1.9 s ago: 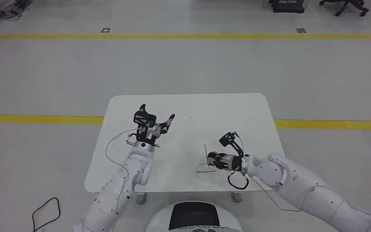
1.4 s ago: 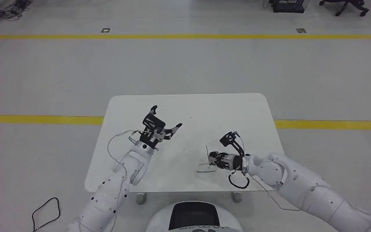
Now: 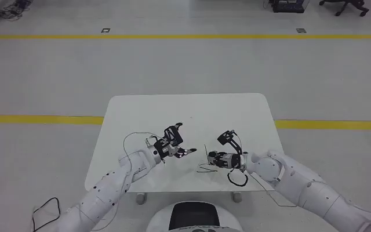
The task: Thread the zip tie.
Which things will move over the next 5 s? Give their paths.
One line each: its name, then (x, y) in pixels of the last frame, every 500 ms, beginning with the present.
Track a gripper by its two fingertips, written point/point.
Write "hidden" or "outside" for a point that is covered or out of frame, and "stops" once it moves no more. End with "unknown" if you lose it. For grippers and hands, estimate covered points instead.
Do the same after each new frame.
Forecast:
black zip tie: (207, 156) (207, 156) (207, 159) (209, 159) (210, 163) (212, 166) (214, 168) (215, 170) (214, 170) (213, 171) (213, 173)
robot's left gripper: (178, 122)/(195, 150) (180, 125)/(193, 155) (181, 124)/(192, 154) (180, 129)/(191, 160) (182, 131)/(194, 161) (189, 140)/(202, 170) (193, 144)/(207, 171) (198, 154)/(214, 170) (200, 157)/(216, 170) (196, 154)/(211, 163) (192, 157)/(203, 156)
robot's right gripper: (207, 158)/(207, 158) (207, 159)/(207, 159) (207, 163)/(207, 163) (209, 163)/(209, 163) (211, 167)/(211, 167) (212, 168)/(212, 168) (214, 171)/(214, 171) (217, 174)/(217, 174) (215, 174)/(215, 174) (215, 174)/(215, 174) (215, 179)/(215, 179)

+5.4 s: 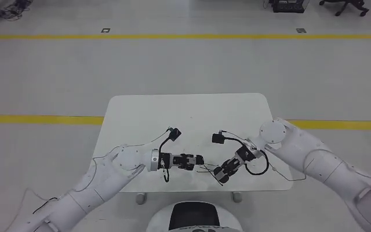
black zip tie: (213, 175) (210, 175) (208, 176) (207, 176) (206, 176) (206, 175) (205, 173) (206, 173) (206, 173) (203, 160) (199, 147)
robot's left gripper: (193, 162)/(202, 160) (191, 160)/(200, 159) (195, 165)/(201, 162) (197, 167)/(203, 165) (199, 168)/(204, 163) (203, 168)/(206, 166) (204, 168)/(207, 167) (206, 168)/(206, 167) (206, 167)/(206, 167) (202, 153)/(202, 153) (198, 146)/(198, 146)
robot's right gripper: (216, 180)/(216, 180) (213, 179)/(213, 179) (209, 180)/(209, 180) (209, 179)/(209, 179) (208, 180)/(208, 180) (208, 178)/(208, 178) (208, 177)/(208, 177) (209, 176)/(209, 176) (209, 176)/(209, 176) (209, 162)/(213, 166) (209, 156)/(214, 163)

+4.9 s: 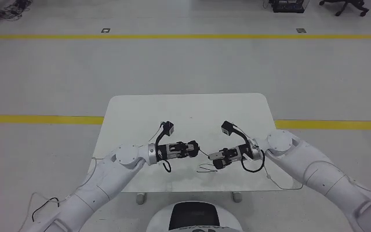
black zip tie: (199, 150) (195, 138) (195, 135) (195, 133) (198, 136) (200, 138) (200, 137) (200, 138) (205, 141) (208, 145) (206, 148)
robot's left gripper: (198, 147)/(198, 147) (193, 135)/(193, 135) (193, 134)/(193, 133) (193, 132)/(193, 132) (196, 135)/(196, 135) (198, 136)/(198, 136) (197, 135)/(197, 135) (198, 136)/(198, 136) (200, 143)/(197, 133) (198, 153)/(195, 131) (201, 157)/(201, 136)
robot's right gripper: (209, 157)/(214, 163) (215, 138)/(213, 150) (218, 133)/(212, 146) (219, 130)/(213, 145) (212, 132)/(210, 142) (210, 135)/(209, 139) (210, 137)/(210, 138) (210, 137)/(210, 138) (213, 138)/(213, 139) (218, 143)/(218, 144) (216, 146)/(215, 146)

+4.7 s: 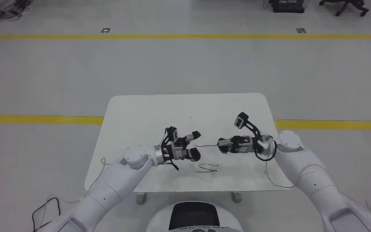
black zip tie: (208, 146) (205, 149) (204, 151) (203, 152) (202, 152) stops
robot's left gripper: (199, 155)/(198, 133) (202, 158)/(201, 136) (202, 157)/(200, 136) (202, 158)/(201, 137) (202, 158)/(201, 136) (203, 158)/(201, 137) (203, 159)/(202, 138) (204, 159)/(203, 139) (204, 159)/(203, 138) (205, 157)/(204, 139) (206, 156)/(205, 142)
robot's right gripper: (217, 144)/(217, 144) (214, 147)/(214, 147) (212, 149)/(212, 149) (211, 150)/(211, 151) stops

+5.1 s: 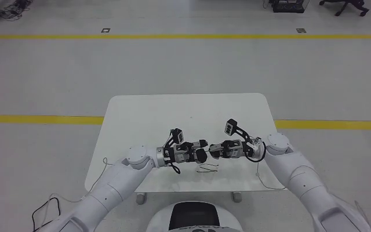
black zip tie: (199, 152) (199, 152) (199, 152) (199, 151) (199, 151) (199, 152) (199, 151) (195, 151) (191, 150) (187, 149) (184, 150)
robot's left gripper: (206, 156)/(205, 142) (206, 154)/(206, 145) (206, 151)/(206, 147) (206, 150)/(206, 149) (206, 150)/(206, 149) (207, 151)/(207, 149) (206, 150)/(206, 150) (203, 149)/(203, 149) (196, 148)/(196, 148) stops
robot's right gripper: (209, 150)/(209, 150) (208, 150)/(208, 150) (208, 150)/(207, 150) (208, 149)/(207, 149) (208, 149)/(207, 150) (207, 150)/(207, 150) (207, 148)/(207, 148) (217, 135)/(213, 155) stops

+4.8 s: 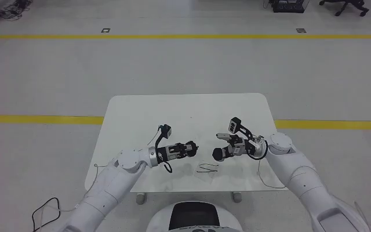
black zip tie: (187, 149) (179, 153) (172, 154) (172, 154) (172, 154) (172, 154) (171, 153) (163, 152) stops
robot's left gripper: (196, 147)/(196, 147) (187, 149)/(187, 149) (181, 151)/(181, 150) (181, 151)/(181, 150) (181, 151)/(181, 150) (181, 151)/(181, 150) (181, 151)/(181, 150) (170, 147)/(170, 147) stops
robot's right gripper: (218, 134)/(213, 156) (218, 134)/(213, 156) (218, 134)/(213, 156) (208, 139)/(218, 146) (205, 147)/(218, 146) (207, 161)/(222, 144) (205, 167)/(220, 147) (207, 172)/(217, 146) (205, 175)/(213, 146) (207, 178)/(210, 147) (201, 183)/(206, 153)

